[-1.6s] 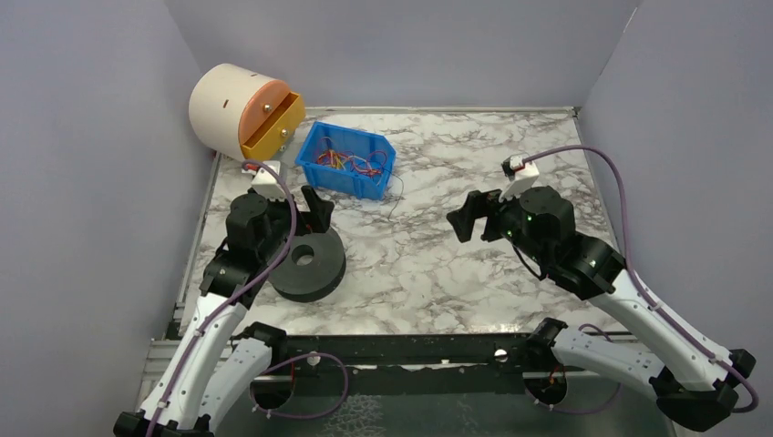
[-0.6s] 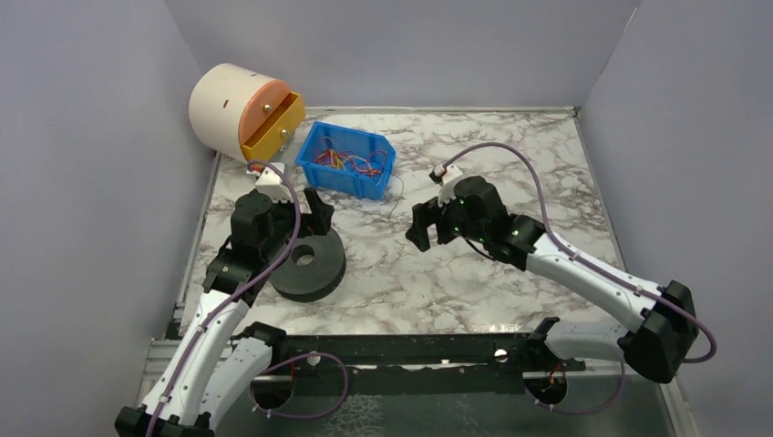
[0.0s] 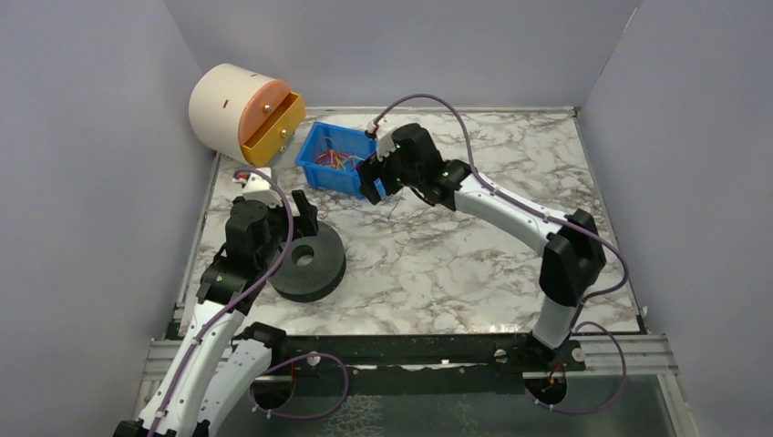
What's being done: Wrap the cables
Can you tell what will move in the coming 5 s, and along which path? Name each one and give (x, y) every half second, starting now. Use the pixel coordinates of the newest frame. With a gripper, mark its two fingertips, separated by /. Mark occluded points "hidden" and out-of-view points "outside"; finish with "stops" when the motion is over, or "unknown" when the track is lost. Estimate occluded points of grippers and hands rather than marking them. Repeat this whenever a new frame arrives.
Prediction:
blue plastic bin: (345, 161) (346, 163) (346, 165) (366, 173) (413, 182) (470, 187) (486, 192) stops
thin black cable: (367, 176) (367, 178) (367, 180) (380, 192) (415, 202) (460, 206) (475, 210) stops
robot's left gripper: (278, 211)/(315, 207) (265, 213)/(302, 207) (264, 213)/(302, 207) (264, 213)/(302, 207) (263, 213)/(301, 207) (263, 213)/(301, 207) (263, 213)/(301, 207) (277, 218)/(313, 212) (294, 237)/(329, 232) (306, 249)/(340, 245) (315, 255)/(349, 253)
robot's right gripper: (359, 191)/(382, 172) (331, 176)/(347, 157) (331, 184)/(338, 175) (350, 181)/(351, 179) (398, 187)/(400, 186) (445, 186)/(447, 186) (460, 186)/(462, 186) (447, 179)/(472, 181) (425, 178)/(455, 177) (419, 199)/(450, 196) (420, 205)/(451, 200)

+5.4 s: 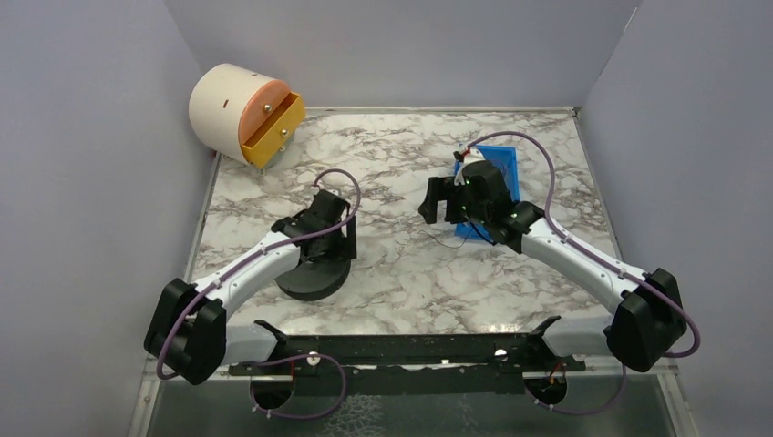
dark grey spool: (313, 261) (329, 245) (359, 220) (399, 204) (409, 208) (408, 211) (407, 219) (401, 221) (400, 221) (401, 222) (393, 224)
robot's left gripper: (322, 254)/(352, 254) (338, 240)/(365, 242) (366, 213)/(391, 214) (402, 200)/(422, 201) (410, 205)/(425, 207) (400, 205)/(408, 202) (398, 214)/(399, 206) (393, 215)/(393, 206) (391, 215)/(390, 205) (390, 220)/(390, 208) (388, 212)/(389, 205)
robot's right gripper: (421, 209)/(452, 205) (425, 206)/(454, 202) (443, 196)/(472, 193) (460, 194)/(486, 191) (462, 195)/(488, 193) (459, 197)/(483, 195) (457, 199)/(481, 196) (452, 201)/(478, 198) (447, 202)/(475, 199) stops

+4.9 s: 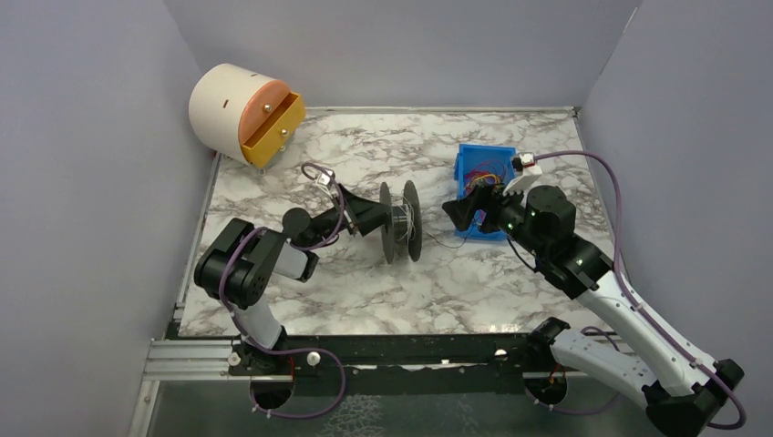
dark grey spool: (401, 222) (373, 231) (361, 240) (361, 240) (361, 240) (361, 240) (359, 236) (379, 221) (392, 210) (405, 201) (407, 196)
robot's left gripper: (389, 215)/(389, 206) (387, 211)/(389, 206) (381, 212)/(388, 208) (346, 193)/(371, 190) (325, 201)/(356, 205) (326, 208)/(357, 213) stops
robot's right gripper: (445, 204)/(474, 200) (447, 204)/(475, 200) (438, 211)/(465, 206) (406, 229)/(429, 227) (390, 235)/(409, 238) (382, 240)/(394, 245) (382, 233)/(382, 233) (390, 219)/(390, 219) (392, 212)/(392, 212) (398, 206)/(398, 206) (388, 208)/(404, 206)

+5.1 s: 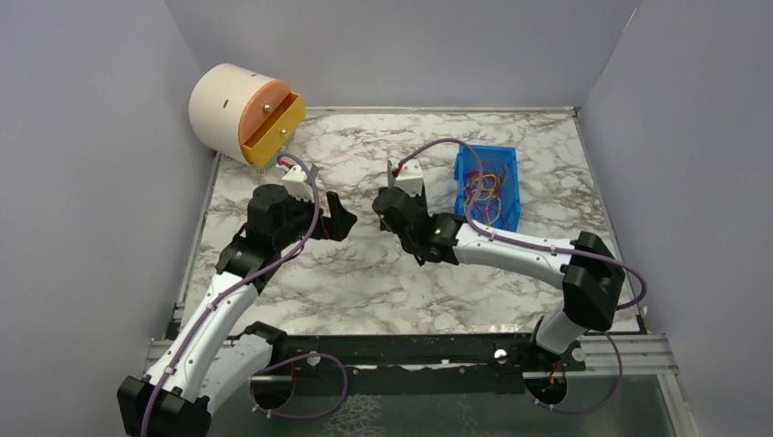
thin black cable: (475, 210) (475, 210) (475, 210) (475, 210) (475, 210) (476, 205) (479, 197) (484, 167) (491, 129) (515, 87) (549, 62)
robot's right gripper: (386, 209)/(405, 206) (401, 192)/(427, 189) (462, 194)/(484, 194) (476, 212)/(490, 214) (468, 209)/(480, 211) (466, 207)/(470, 208) (476, 191)/(476, 191) (497, 144)/(497, 144) (518, 86)/(518, 86) (563, 14)/(563, 14) outside

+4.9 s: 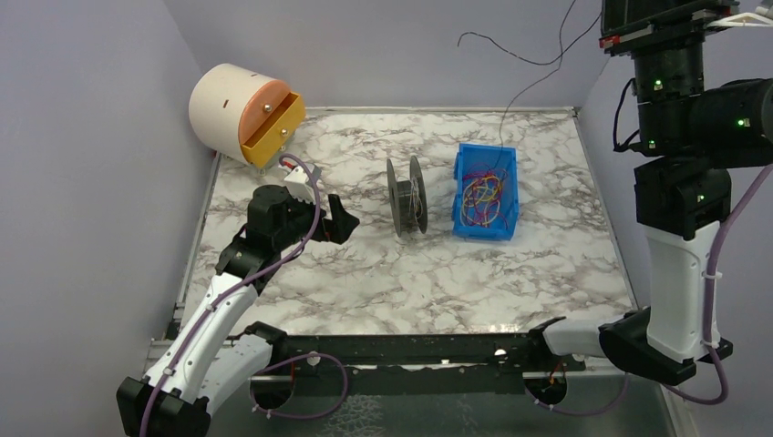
thin black cable: (535, 62) (603, 64) (614, 128) (559, 127) (499, 186) (475, 234) (475, 241) (475, 244) (474, 248) (467, 254) (454, 255)
robot's left gripper: (329, 212)/(358, 220) (329, 212)/(359, 221) (329, 212)/(359, 221) (338, 210)/(364, 222) (355, 202)/(372, 225) (387, 225)/(395, 251) (436, 263)/(447, 290) (447, 274)/(457, 299) (453, 283)/(453, 283) (442, 282)/(442, 282) (422, 278)/(422, 278)
robot's right gripper: outside outside outside (609, 38)/(609, 38) (523, 131)/(523, 131) (477, 182)/(477, 182) (459, 201)/(459, 201) (459, 204)/(459, 204) (461, 212)/(461, 212) (465, 217)/(477, 214) (469, 227)/(486, 221)

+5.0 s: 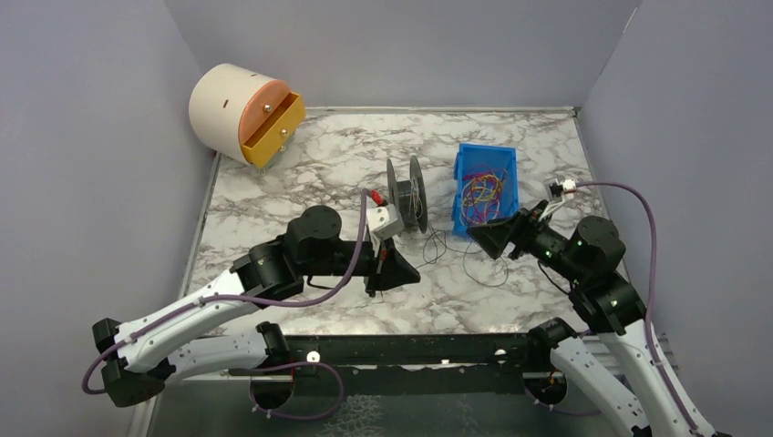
thin black cable: (453, 255) (451, 255) (451, 256) (451, 259) (452, 262) (462, 269) (469, 258) (475, 248) (474, 253) stops
robot's left gripper: (421, 278)/(421, 278) (417, 277)/(417, 277) (418, 281)/(418, 281) (417, 287)/(417, 287) (413, 286)/(413, 286) (407, 274)/(409, 279) (380, 228)/(404, 252) (359, 193)/(392, 205) (378, 195)/(406, 203) (387, 198)/(406, 203) (385, 198)/(392, 201)
robot's right gripper: (469, 229)/(486, 222) (459, 260)/(463, 234) (455, 259)/(454, 224) (438, 282)/(424, 243) (419, 278)/(412, 253) (415, 261)/(415, 261) (425, 230)/(425, 230) (453, 210)/(453, 210) (445, 218)/(445, 218) (449, 223)/(449, 223) (451, 227)/(451, 227)

